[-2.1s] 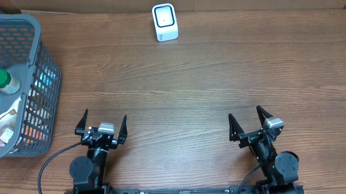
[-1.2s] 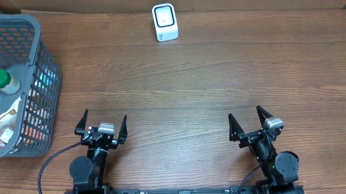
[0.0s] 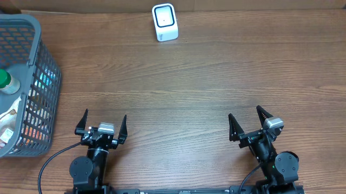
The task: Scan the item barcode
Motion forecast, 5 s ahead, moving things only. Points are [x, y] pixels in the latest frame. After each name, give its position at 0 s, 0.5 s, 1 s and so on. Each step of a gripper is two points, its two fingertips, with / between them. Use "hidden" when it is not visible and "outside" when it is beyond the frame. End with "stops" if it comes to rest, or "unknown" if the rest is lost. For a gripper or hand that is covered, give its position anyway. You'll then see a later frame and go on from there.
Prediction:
robot's left gripper: [90, 111]/[120, 116] [90, 111]/[120, 116] [90, 111]/[120, 116] [90, 111]/[120, 116] [95, 112]/[124, 116] [92, 102]/[124, 110] [95, 66]/[126, 76] [101, 53]/[128, 58] outside/[3, 64] outside outside

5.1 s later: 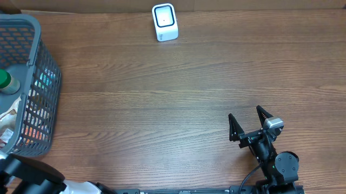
beige and brown snack pouch: [19, 114] [19, 114] [20, 113] [23, 113] [24, 113] [20, 108] [7, 74] [34, 48] [93, 61] [148, 85] [171, 90]
robot's left gripper: outside outside/[2, 123] outside/[5, 121] [6, 134]/[17, 114] [13, 129]/[18, 121] [6, 121]/[8, 117] outside outside [76, 70]/[78, 66] [128, 98]/[129, 95] [150, 100]/[154, 91]

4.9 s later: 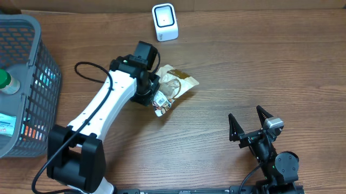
beige and brown snack pouch: [172, 89] [169, 95] stops
small orange packet: [32, 133] [32, 133] [32, 133] [32, 133] [32, 133] [32, 133] [32, 133] [33, 133] [34, 134] [32, 133] [19, 120]
robot's left gripper: [150, 98]/[153, 93] [145, 102]/[158, 85] [105, 49]/[131, 38] outside outside [16, 131]/[21, 119] [25, 143]/[33, 124] [27, 145]/[36, 124] [33, 144]/[39, 129] [36, 137]/[36, 137] [18, 119]/[19, 119]

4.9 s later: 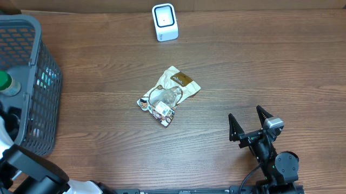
beige and brown snack pouch: [169, 95] [169, 95] [169, 95] [169, 95] [169, 95] [172, 95] [175, 95] stops
small orange packet: [28, 130] [17, 81] [70, 63] [117, 85] [130, 93] [139, 99] [146, 104] stops
robot's left gripper: [30, 129]/[30, 129] outside [80, 65]/[80, 65] [123, 86]/[124, 86] [128, 90]/[128, 90] [147, 103]/[147, 103] [129, 97]/[150, 102] [61, 52]/[97, 37] outside [3, 134]/[15, 109] [16, 135]/[26, 114]

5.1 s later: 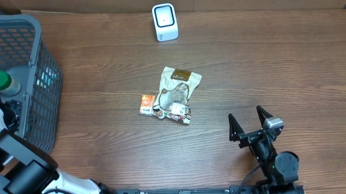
teal wipes packet: [9, 126] hidden hidden hidden hidden [114, 48] [151, 76] [158, 89] stops
robot's left gripper: [16, 134]/[26, 115] [16, 135]/[24, 120] [22, 130]/[22, 130] outside [8, 53]/[9, 52] [122, 62]/[122, 62] [152, 86]/[152, 86] [157, 97]/[168, 97] [154, 65]/[172, 65] outside/[25, 29] outside

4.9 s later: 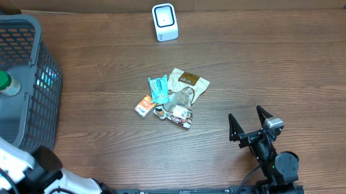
small blue-green tissue pack: [46, 79] [46, 79] [46, 79] [46, 79] [46, 82] [45, 84] stops
robot's left gripper: outside [3, 85]/[11, 71] [19, 84]/[26, 74] [33, 93]/[41, 83] [48, 87]/[50, 85] [46, 91]/[46, 91] outside outside/[6, 71] [20, 98]/[32, 87] [37, 97]/[48, 88] [47, 97]/[47, 96]

